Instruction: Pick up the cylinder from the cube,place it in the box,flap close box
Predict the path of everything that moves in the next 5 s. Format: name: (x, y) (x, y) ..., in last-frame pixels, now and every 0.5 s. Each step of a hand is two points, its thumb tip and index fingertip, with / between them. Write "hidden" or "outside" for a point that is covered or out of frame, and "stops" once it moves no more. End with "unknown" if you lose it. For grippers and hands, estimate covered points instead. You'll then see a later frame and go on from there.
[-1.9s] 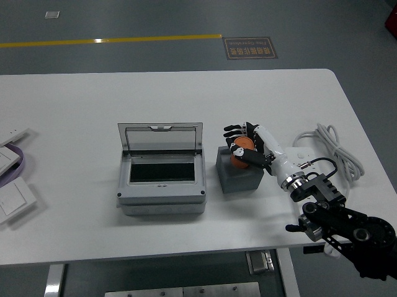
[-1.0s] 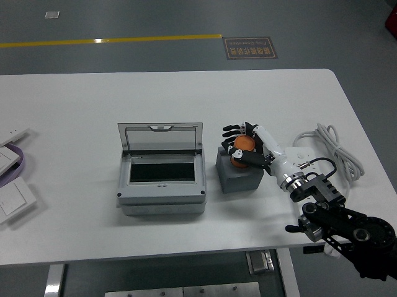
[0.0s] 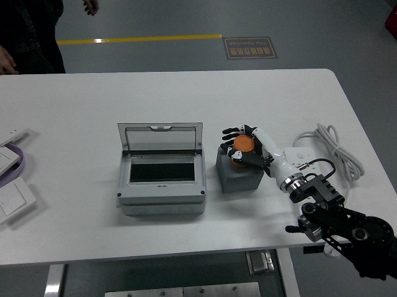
orange cylinder: (242, 152) (241, 152) (241, 149) (241, 139) (210, 136) (193, 140) (176, 158) (171, 161) (167, 164) (166, 163) (166, 169)
white and black robot hand: (221, 145)/(223, 132) (225, 143)/(222, 133) (228, 139)/(223, 137) (226, 129)/(221, 121) (187, 124)/(181, 121) (164, 135)/(159, 133) (149, 158)/(143, 158) (147, 168)/(139, 164) (145, 176)/(136, 170) (142, 173)/(130, 161) (135, 177)/(127, 166)
human hand on the left: (15, 65)/(18, 72) (84, 61)/(84, 74) (123, 89)/(122, 101) (136, 118)/(118, 149) (141, 121)/(120, 151) (141, 120)/(122, 152) (141, 119)/(123, 149) (140, 119)/(123, 148) stops
human hand on the right: (86, 10)/(89, 14) (135, 50)/(137, 54) (179, 77)/(181, 87) (174, 121)/(209, 146) (176, 121)/(205, 142) (182, 116)/(208, 142) stops

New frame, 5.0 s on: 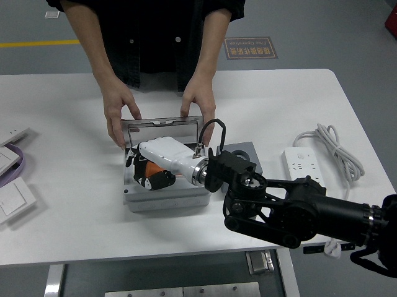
transparent hinged box lid: (163, 133) (163, 133) (163, 133) (163, 133) (163, 136) (166, 156) (166, 163) stops
white and black robot hand: (135, 177)/(127, 166) (124, 155)/(117, 137) (128, 125)/(124, 105) (151, 116)/(149, 100) (151, 136)/(148, 120) (144, 167)/(140, 152) (146, 173)/(143, 162) (147, 156)/(143, 143) (192, 100)/(189, 87) (221, 107)/(221, 92) (238, 113)/(239, 98)
human hand on the left: (138, 118)/(123, 148) (137, 115)/(123, 147) (138, 116)/(123, 147) (141, 118)/(123, 148) (141, 119)/(123, 148) (140, 120)/(122, 148) (131, 101)/(123, 122) (66, 66)/(65, 71) outside outside outside
human hand on the right: (184, 116)/(206, 144) (184, 114)/(207, 143) (185, 113)/(207, 144) (184, 113)/(207, 145) (185, 112)/(207, 145) (182, 117)/(207, 142) (177, 111)/(196, 132) (159, 82)/(172, 95) (47, 85)/(70, 86) outside outside

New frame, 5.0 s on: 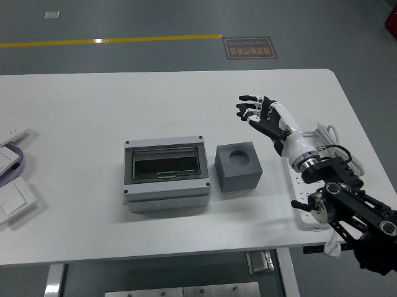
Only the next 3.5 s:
white and black robot hand: (238, 114)/(239, 98) (241, 108)/(243, 97) (242, 105)/(245, 97) (247, 100)/(247, 96) (250, 97)/(247, 94) (243, 91)/(240, 89) (236, 89)/(233, 87) (236, 93)/(231, 91)

